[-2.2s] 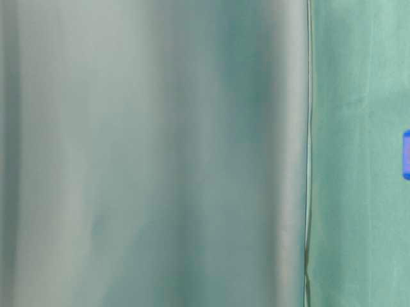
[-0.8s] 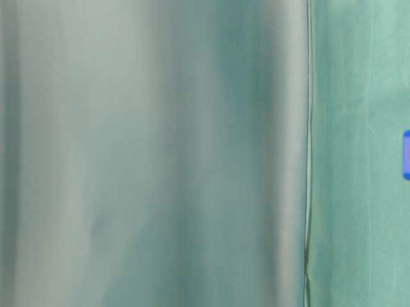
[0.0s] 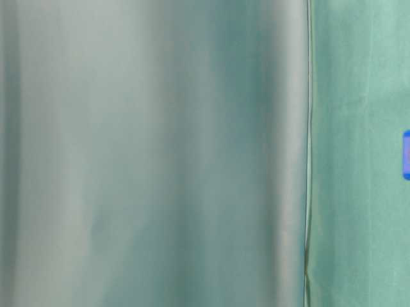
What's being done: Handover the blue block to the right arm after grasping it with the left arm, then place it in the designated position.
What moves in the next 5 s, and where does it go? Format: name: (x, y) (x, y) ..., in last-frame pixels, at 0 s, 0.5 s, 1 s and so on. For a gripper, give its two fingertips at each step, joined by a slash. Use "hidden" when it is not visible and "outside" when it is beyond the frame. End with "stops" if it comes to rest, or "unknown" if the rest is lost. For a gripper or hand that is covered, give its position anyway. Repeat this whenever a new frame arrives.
left gripper: outside outside outside (116, 166)/(129, 163) (186, 159)/(184, 156) (235, 179)/(232, 172) (231, 177)/(228, 169) (233, 176)/(230, 168) (251, 172)/(244, 165) (339, 165)/(314, 161) (388, 160)/(381, 159)

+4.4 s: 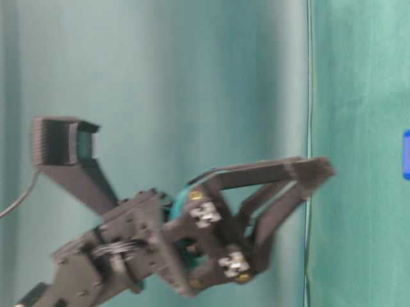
blue block: (407, 155) (407, 155) (407, 156) (409, 159) (407, 158) (381, 149) (264, 158) (136, 166) (99, 169) (92, 168) (88, 166)
left gripper: (332, 166)/(304, 162) (381, 161)/(370, 159) (409, 160)/(409, 160) (409, 167)/(409, 165) (409, 164)/(409, 163) (409, 151)/(402, 153) (292, 157)/(287, 160) (161, 164)/(162, 165) (118, 165)/(127, 166) (111, 163)/(121, 164) (107, 161)/(118, 162)

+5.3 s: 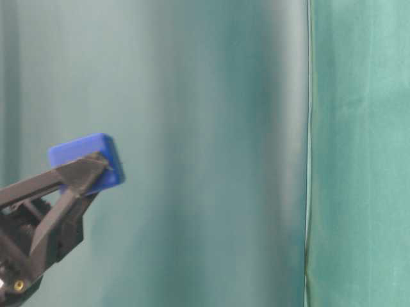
blue block: (86, 165) (58, 189) (41, 203) (41, 203) (46, 204) stops
left gripper: (105, 160)/(117, 161) (69, 179)/(88, 177) (48, 191)/(72, 187) (48, 191)/(72, 187) (54, 192)/(77, 189) stops
right gripper: outside outside outside outside outside outside outside outside (95, 5)/(15, 22) (80, 95)/(3, 111) (81, 193)/(1, 206)

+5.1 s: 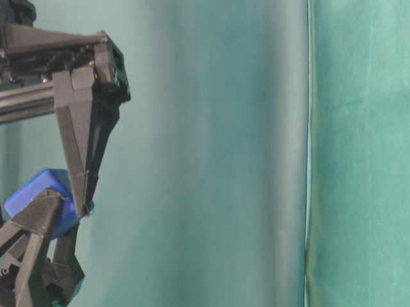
blue block: (49, 204) (50, 205) (52, 205) (52, 205) (55, 201) (59, 191) (63, 182) (64, 160) (66, 138) (69, 122) (74, 115)
left gripper: (57, 193)/(80, 189) (58, 193)/(81, 190) (60, 194)/(83, 191) (60, 194)/(83, 191) (59, 199)/(84, 193) (58, 210)/(85, 200) (56, 221)/(85, 207) (56, 231)/(85, 217) (57, 240)/(86, 226) (58, 246)/(86, 232) (58, 246)/(86, 232)
right gripper: (83, 215)/(1, 228) (87, 219)/(5, 230) (90, 218)/(12, 230) (91, 218)/(12, 230) (93, 213)/(16, 226) (95, 201)/(23, 216) (98, 188)/(31, 206) (98, 166)/(33, 184) (98, 144)/(36, 162) (92, 129)/(42, 145) (79, 127)/(52, 135)

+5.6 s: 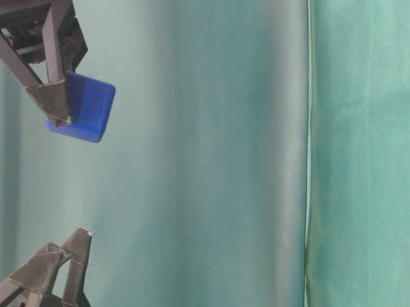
blue block: (81, 107) (85, 105) (87, 104) (86, 104) (118, 84) (149, 65) (156, 61) (185, 71) (263, 96) (349, 128) (393, 153)
right gripper: (62, 124)/(65, 123) (67, 123)/(69, 121) (69, 122)/(72, 120) (68, 122)/(71, 120) (104, 103)/(104, 108) (139, 84)/(137, 96) (146, 80)/(144, 93) (179, 89)/(171, 100) (266, 117)/(245, 123) (360, 151)/(325, 152) (402, 174)/(384, 173)

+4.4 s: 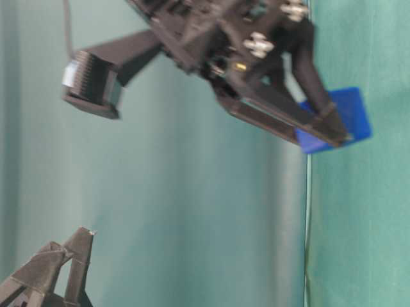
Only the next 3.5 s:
blue block: (333, 120) (385, 148) (403, 162) (403, 164) (403, 164) (405, 156) stops
right gripper: (343, 143)/(310, 145) (396, 170)/(371, 169) (409, 182)/(404, 180) (409, 184)/(404, 182) (409, 185)/(404, 183) (409, 192)/(404, 186) (323, 180)/(316, 177) (219, 163)/(212, 166)

